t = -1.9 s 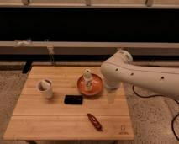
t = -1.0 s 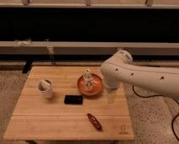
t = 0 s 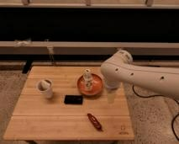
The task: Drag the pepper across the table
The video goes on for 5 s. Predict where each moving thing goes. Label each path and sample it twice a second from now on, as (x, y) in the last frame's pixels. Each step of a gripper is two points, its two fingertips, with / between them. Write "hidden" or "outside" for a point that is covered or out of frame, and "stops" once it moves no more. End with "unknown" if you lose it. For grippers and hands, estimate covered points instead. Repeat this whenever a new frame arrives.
robot's right gripper: (109, 102)/(102, 82) (109, 102)/(102, 82) (109, 102)/(102, 82) (108, 109)/(99, 88) (104, 120)/(92, 100) (98, 125)/(87, 106) (94, 126)/(89, 106) (91, 125)/(92, 106) (86, 126)/(88, 107) (84, 128)/(86, 108) (86, 128)/(89, 109)

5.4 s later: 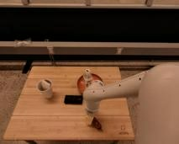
dark red pepper: (95, 122) (94, 120) (93, 118) (86, 118) (77, 117) (69, 117) (62, 116) (57, 116) (52, 116) (47, 117) (45, 118)
robot's right gripper: (88, 125)/(90, 111) (89, 119)/(89, 116) (85, 116)/(85, 115) (78, 116)/(78, 115) (68, 118)/(68, 117) (60, 119)/(59, 117) (52, 119)/(51, 118) (46, 120)/(46, 119) (41, 122)/(41, 120) (40, 129)/(33, 118) (39, 134)/(25, 118)

